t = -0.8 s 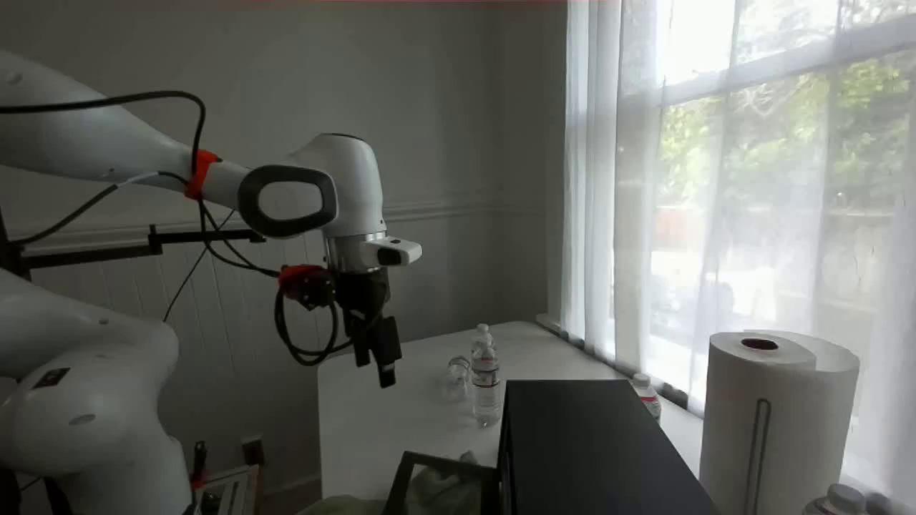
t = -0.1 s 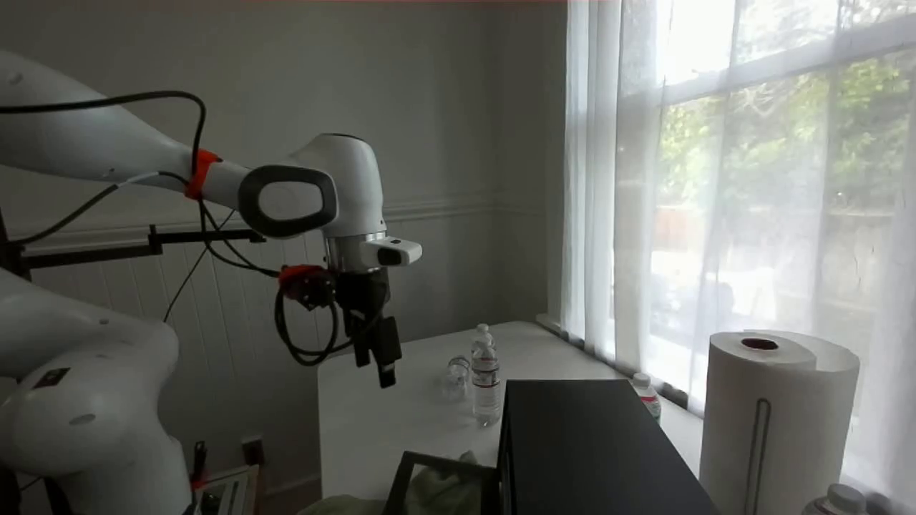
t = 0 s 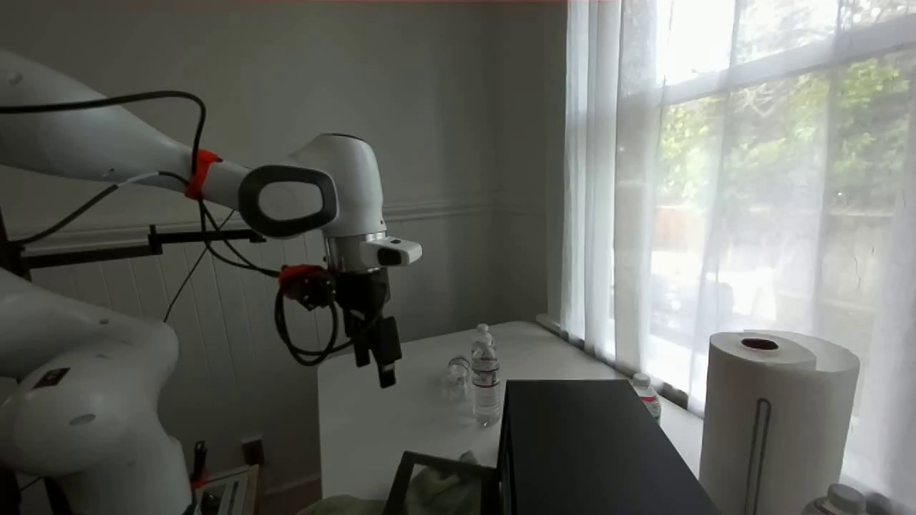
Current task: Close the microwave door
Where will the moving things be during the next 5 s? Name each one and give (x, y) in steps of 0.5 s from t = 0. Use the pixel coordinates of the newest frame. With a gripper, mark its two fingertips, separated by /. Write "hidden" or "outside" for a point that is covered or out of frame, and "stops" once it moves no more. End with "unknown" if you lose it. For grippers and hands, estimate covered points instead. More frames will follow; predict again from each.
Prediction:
gripper: (388, 385)/(366, 366) (395, 391)/(377, 366) (408, 435)/(394, 389) (389, 496)/(377, 427) outside/(379, 465) outside/(383, 474) outside/(382, 477) outside outside outside outside

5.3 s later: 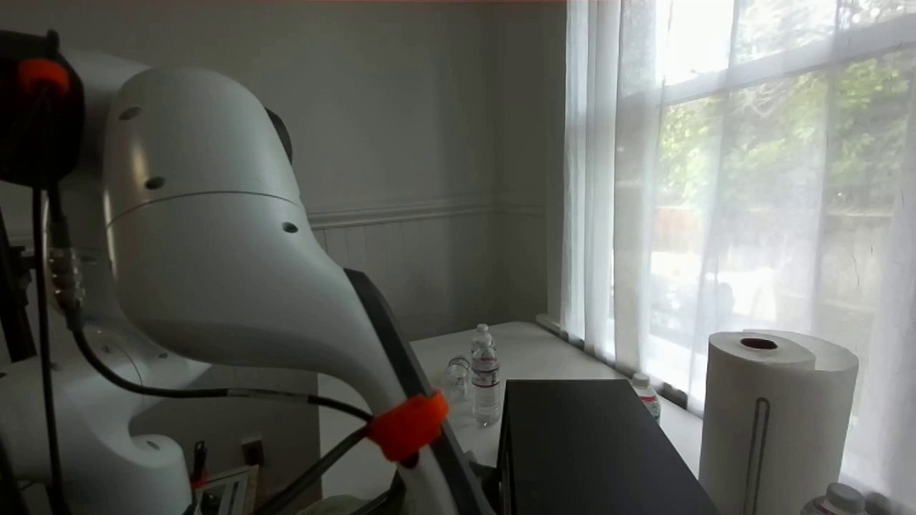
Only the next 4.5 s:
black-framed glass microwave door: (441, 498) (441, 498) (450, 491) (459, 483) (482, 470) (497, 464) stops
gripper: outside outside/(371, 513) outside/(396, 482) outside/(415, 465) outside/(433, 458) outside/(416, 486) outside outside outside/(422, 493) (321, 482)/(364, 432)

